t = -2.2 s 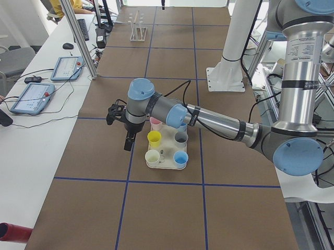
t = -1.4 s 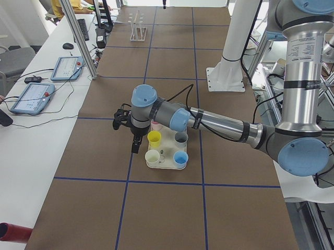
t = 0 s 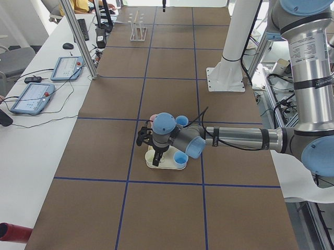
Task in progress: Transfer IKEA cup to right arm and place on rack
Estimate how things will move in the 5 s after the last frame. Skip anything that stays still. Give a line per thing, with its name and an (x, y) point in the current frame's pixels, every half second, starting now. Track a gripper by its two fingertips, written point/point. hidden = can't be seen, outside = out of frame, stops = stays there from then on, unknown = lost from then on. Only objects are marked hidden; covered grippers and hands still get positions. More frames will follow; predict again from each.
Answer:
light blue cup: (181, 159) hidden hidden hidden hidden hidden (166, 144) (158, 112) (149, 79) (145, 55) (145, 42)
robot's left gripper: (156, 162)/(162, 146) (171, 167)/(175, 151) (176, 171)/(180, 156) (179, 172)/(182, 158) (181, 169)/(184, 160) (180, 161)/(180, 160) (168, 150)/(168, 149) (147, 110)/(147, 109) (150, 75)/(149, 75) (149, 58)/(149, 58) (147, 47)/(147, 46)
robot's right gripper: (165, 13)/(165, 10) (165, 13)/(165, 11) (165, 13)/(165, 11) (165, 13)/(165, 11) (165, 14)/(166, 11) (165, 14)/(166, 11) (161, 14)/(162, 11) (152, 17)/(154, 15) (150, 27)/(153, 26) (154, 37)/(157, 40) (155, 31)/(160, 40)

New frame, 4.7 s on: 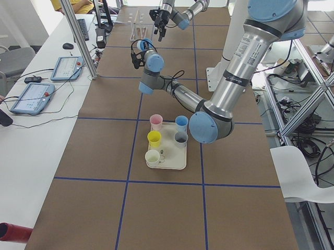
light blue cup: (145, 45) (145, 39) (150, 36) (155, 33) (156, 32) (157, 32) (156, 31) (151, 28) (146, 26) (145, 19) (144, 15)
robot's left gripper: (147, 52)/(147, 52) (149, 44)/(149, 43) (154, 40)/(154, 40) (158, 37)/(158, 37) (160, 37)/(160, 36) (159, 36)/(159, 35) (159, 36)/(159, 35) (160, 41)/(156, 32) (157, 48)/(153, 39) (156, 52)/(153, 43) (156, 53)/(153, 44)
robot's right gripper: (156, 36)/(159, 42) (154, 28)/(160, 38) (150, 25)/(158, 37) (149, 26)/(155, 37) (149, 25)/(155, 37) (150, 26)/(156, 37) (150, 28)/(155, 36) (149, 27)/(153, 35) (141, 22)/(145, 29) (139, 18)/(141, 20) (142, 12)/(144, 11)

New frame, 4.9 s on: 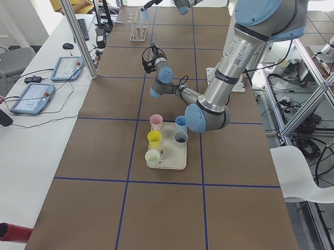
light blue cup: (144, 14) (143, 16) (142, 19) (142, 21) (142, 23) (142, 26) stops
robot's left gripper: (156, 53)/(153, 44) (156, 54)/(153, 45) (156, 54)/(152, 45) (156, 54)/(152, 45) (156, 54)/(152, 45) (155, 53)/(151, 44) (146, 71)/(145, 61) (122, 105)/(126, 93) (111, 155)/(116, 144) (127, 164)/(131, 153) (141, 168)/(144, 156)
robot's right gripper: (142, 12)/(143, 11) (140, 13)/(141, 11) (139, 16)/(140, 14) (139, 18)/(141, 15) (139, 21)/(141, 18) (139, 21)/(141, 18) (140, 21)/(143, 21) (148, 26)/(150, 27) (151, 31)/(153, 33) (152, 33)/(154, 34) (153, 34)/(155, 35)

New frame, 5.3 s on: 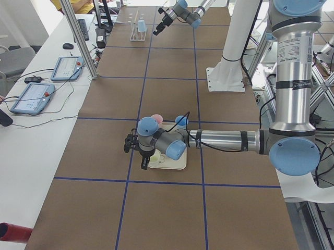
cream cup: (153, 157) (153, 156) (153, 155) (147, 141) (137, 109) (140, 80) (143, 50) (153, 41) (158, 39) (163, 36) (165, 35)
robot's left gripper: (145, 167)/(148, 156) (151, 169)/(154, 158) (154, 163)/(154, 163) (143, 147)/(143, 146) (133, 102)/(133, 101) (146, 64)/(146, 63) (147, 54)/(146, 53) (158, 46)/(158, 46) (164, 44)/(164, 43) (167, 42)/(167, 42) (168, 41)/(168, 40)
robot's right gripper: (154, 35)/(156, 36) (155, 37)/(157, 38) (155, 37)/(157, 38) (156, 37)/(157, 39) (158, 41)/(161, 45) (162, 40)/(167, 48) (165, 31)/(172, 43) (163, 30)/(169, 42) (161, 29)/(167, 41) stops

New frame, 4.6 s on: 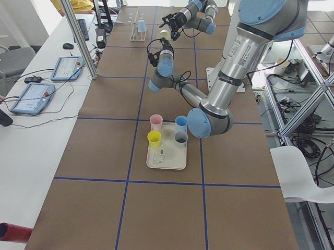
cream cup: (164, 36) (165, 35) (165, 34) (162, 32) (158, 30) (155, 20) (151, 5) (147, 8) (142, 12) (141, 15) (141, 17)
robot's left gripper: (167, 42)/(167, 41) (168, 41)/(168, 40) (169, 40)/(168, 39) (171, 45)/(166, 35) (169, 50)/(164, 37) (165, 54)/(160, 41) (163, 55)/(159, 42) stops
robot's right gripper: (160, 29)/(167, 41) (160, 29)/(166, 42) (160, 32)/(165, 41) (160, 31)/(164, 39) (152, 25)/(155, 31) (147, 14)/(150, 16) (147, 3)/(149, 1) (141, 4)/(143, 1) (138, 10)/(140, 7) (138, 13)/(140, 10) (139, 14)/(140, 11)

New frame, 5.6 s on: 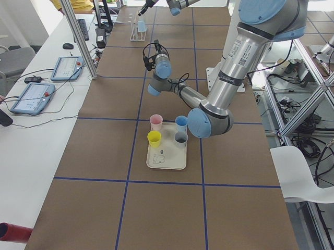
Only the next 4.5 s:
yellow cup: (154, 139) (154, 139) (154, 139) (154, 139) hidden (154, 139) (154, 139) (155, 138) (151, 133) (145, 123)
robot's left gripper: (162, 56)/(157, 43) (154, 70)/(152, 56) (139, 109)/(141, 94) (135, 147)/(139, 132) (149, 153)/(153, 138) (152, 152)/(155, 137) (153, 151)/(156, 137) (155, 149)/(157, 141) (151, 141)/(151, 140) (144, 124)/(144, 123)
robot's right gripper: (140, 18)/(142, 14) (139, 19)/(141, 15) (143, 18)/(145, 15) (146, 19)/(147, 17) (147, 20)/(148, 17) (147, 20)/(148, 17) (147, 20)/(149, 17) (147, 20)/(149, 18) stops

